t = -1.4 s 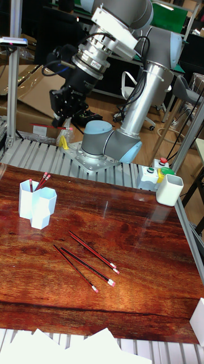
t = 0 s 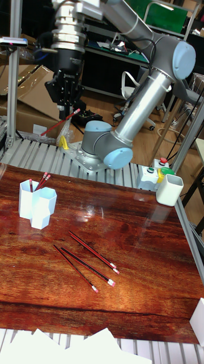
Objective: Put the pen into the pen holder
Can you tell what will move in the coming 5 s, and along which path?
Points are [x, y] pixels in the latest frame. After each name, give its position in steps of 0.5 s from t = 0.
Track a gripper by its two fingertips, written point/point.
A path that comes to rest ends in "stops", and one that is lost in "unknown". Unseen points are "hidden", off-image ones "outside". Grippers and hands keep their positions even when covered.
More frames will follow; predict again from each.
red pencil with pink eraser: [60, 123] [62, 132] [65, 142] [66, 151] [67, 157] [67, 162] [66, 165] [65, 168] [65, 168] [64, 169] [61, 170]
black two-finger gripper: [62, 120]/[66, 119] [64, 129]/[68, 128] [66, 138]/[70, 137] [67, 146]/[71, 145] [67, 153]/[71, 151] [67, 158]/[71, 156] [67, 161]/[71, 159] [66, 163]/[70, 162] [65, 164]/[69, 163] [64, 165]/[68, 164] [61, 166]/[66, 165]

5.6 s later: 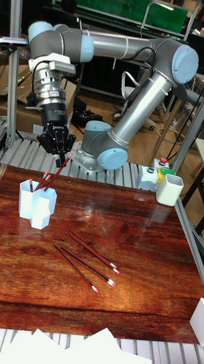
red pencil with pink eraser: [59, 171] [57, 174] [55, 178] [53, 186] [53, 192] [56, 193] stops
black two-finger gripper: [59, 167]/[63, 166] [57, 170]/[62, 169] [55, 173]/[60, 172] [53, 175]/[59, 173] [49, 175]/[55, 174] [42, 172]/[48, 172] [39, 167]/[43, 167] [43, 160]/[46, 160] [49, 153]/[52, 153] [54, 152]/[57, 152] [58, 153]/[60, 153]

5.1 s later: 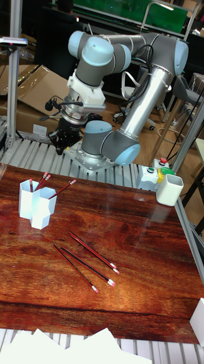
black two-finger gripper: [58, 154]/[61, 154] [64, 155]/[67, 155] [73, 160]/[75, 159] [86, 170]/[89, 169] [97, 180]/[99, 179] [96, 190]/[99, 188] [98, 202]/[101, 200] [101, 214]/[103, 212] [103, 227]/[105, 225] [103, 243]/[105, 241] [102, 252]/[105, 249]

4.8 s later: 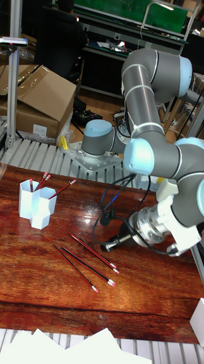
red pencil with pink eraser: [93, 249] [93, 249] [93, 249] [94, 249] [96, 248] stops
black two-finger gripper: [102, 249]/[105, 247] [102, 255]/[105, 252] [102, 260]/[104, 257] [104, 259]/[107, 257] [108, 257]/[110, 255] [107, 259]/[110, 256] [107, 260]/[110, 257] [107, 261]/[109, 258] [103, 264]/[106, 261] [102, 264]/[105, 261] [105, 260]/[108, 257]

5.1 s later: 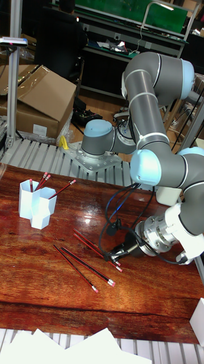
black two-finger gripper: [106, 259]/[108, 256] [105, 262]/[108, 259] [106, 260]/[108, 257] [107, 256]/[109, 253] [108, 251]/[111, 249] [109, 250]/[112, 247] [110, 248]/[113, 245] [109, 253]/[112, 249] [109, 257]/[111, 251] [108, 255]/[112, 248] [108, 253]/[110, 249]

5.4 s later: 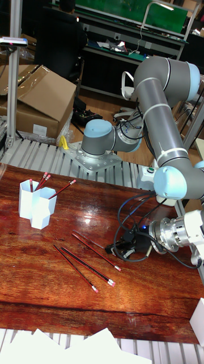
red pencil with pink eraser: [98, 245] [102, 241] [105, 236] [106, 226] [108, 218] [113, 217] [113, 214] [109, 206] [106, 197] [107, 181] [107, 170]
black two-finger gripper: [107, 252]/[109, 249] [109, 246]/[111, 243] [112, 241]/[114, 238] [114, 231]/[116, 228] [115, 223]/[117, 220] [121, 221]/[122, 218] [121, 217]/[123, 215] [116, 209]/[118, 207] [112, 199]/[115, 197] [113, 180]/[116, 179] [114, 170]/[117, 168]

